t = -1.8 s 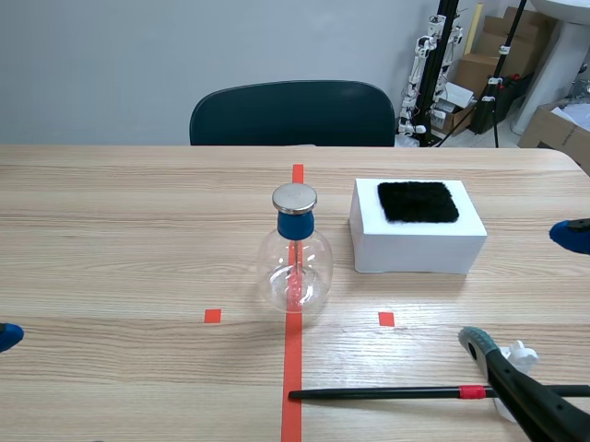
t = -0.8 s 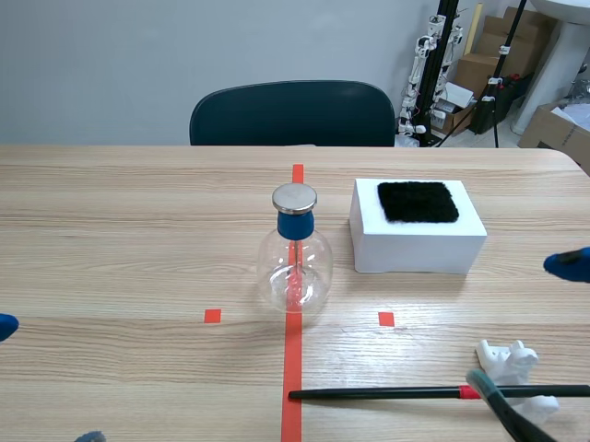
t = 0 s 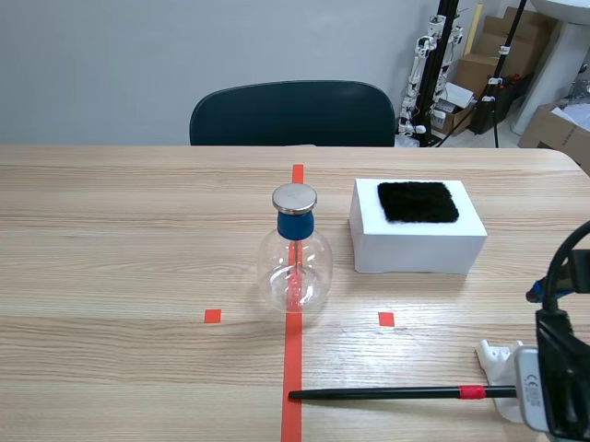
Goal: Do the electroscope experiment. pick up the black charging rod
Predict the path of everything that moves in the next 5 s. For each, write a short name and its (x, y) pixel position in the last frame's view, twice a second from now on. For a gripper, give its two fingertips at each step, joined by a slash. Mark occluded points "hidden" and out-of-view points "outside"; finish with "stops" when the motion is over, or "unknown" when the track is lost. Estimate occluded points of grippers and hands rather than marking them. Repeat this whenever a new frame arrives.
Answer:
black charging rod with red band: (440, 392) (440, 392) (440, 392) (440, 392) (440, 392) (440, 392) (440, 392) (440, 392) (439, 384) (438, 376) (438, 377)
robot's left gripper: outside outside/(1, 437) (0, 357)/(31, 440) (16, 369)/outside (15, 368)/outside (18, 373)/outside stops
robot's right gripper: (540, 420)/(526, 303) outside/(469, 336) outside/(467, 339) outside/(454, 360) outside/(450, 369) outside/(444, 356) outside/(444, 355) (463, 409)/(458, 390) (468, 399)/(463, 384) (472, 415)/(458, 367) (472, 417)/(458, 369)

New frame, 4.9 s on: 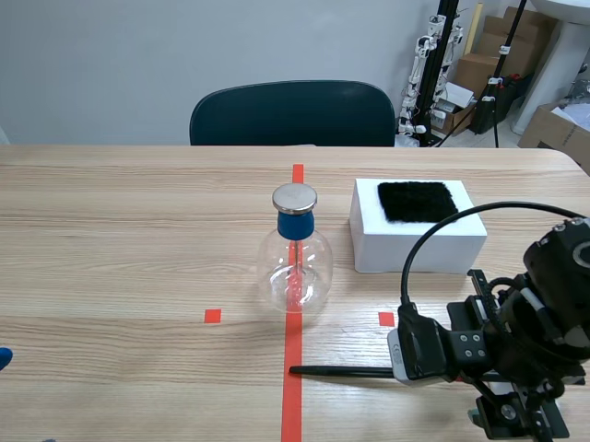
black charging rod with red band: (438, 375) (440, 385) (440, 404) (441, 402) (439, 389) (450, 306) (447, 271) (389, 246) (373, 318) (374, 316) (378, 285)
robot's right gripper: (472, 416)/(458, 368) (474, 431)/(460, 381) (468, 414)/(465, 401) (472, 413)/(468, 401) (472, 393)/(468, 381) (514, 301)/(512, 288) (531, 278)/(535, 264) (495, 237)/(504, 220) (474, 331)/(483, 318) (478, 281)/(489, 267) (476, 283)/(486, 269)

